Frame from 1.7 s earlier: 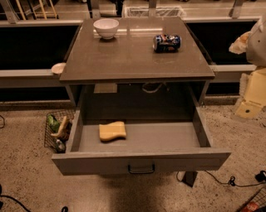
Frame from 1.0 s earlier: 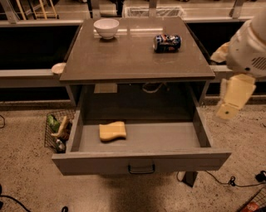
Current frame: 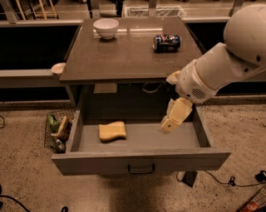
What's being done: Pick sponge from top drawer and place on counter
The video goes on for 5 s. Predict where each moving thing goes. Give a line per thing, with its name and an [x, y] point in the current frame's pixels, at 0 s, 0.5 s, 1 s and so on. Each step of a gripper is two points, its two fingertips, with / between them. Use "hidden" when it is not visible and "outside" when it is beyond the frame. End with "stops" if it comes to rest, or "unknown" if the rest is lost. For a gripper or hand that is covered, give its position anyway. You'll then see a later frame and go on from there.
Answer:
robot gripper: [163, 132]/[167, 80] [154, 135]/[159, 84] [144, 139]/[150, 88] [132, 142]/[138, 93] [120, 144]/[125, 100] [120, 144]/[125, 101] [121, 143]/[125, 103] [121, 142]/[124, 106] [118, 145]/[121, 111] [117, 147]/[119, 116] [117, 144]/[118, 121]

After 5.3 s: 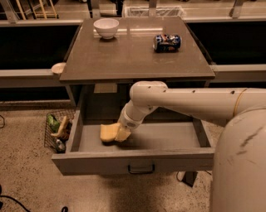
yellow sponge: [113, 132] [118, 127] [121, 120] [122, 116] [123, 106] [126, 96] [128, 86] [123, 71] [117, 54] [111, 44] [107, 44]
robot gripper: [117, 140]/[118, 125] [122, 136]/[122, 121] [127, 129]/[127, 113] [127, 126]/[127, 109] [129, 115]/[129, 98] [132, 106]/[131, 88] [134, 96]/[133, 77] [130, 81]/[129, 60] [124, 65]/[123, 43] [117, 55]/[118, 34] [112, 55]/[115, 36]

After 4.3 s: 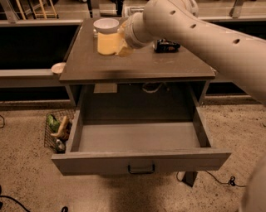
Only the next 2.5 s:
yellow sponge: [112, 43] [108, 44] [104, 44] [102, 45] [103, 50] [104, 55]
robot gripper: [118, 55]/[119, 34] [113, 55]/[116, 35] [108, 55]/[113, 36] [105, 56]/[112, 36] [106, 59]/[116, 33] [106, 62]/[120, 29]

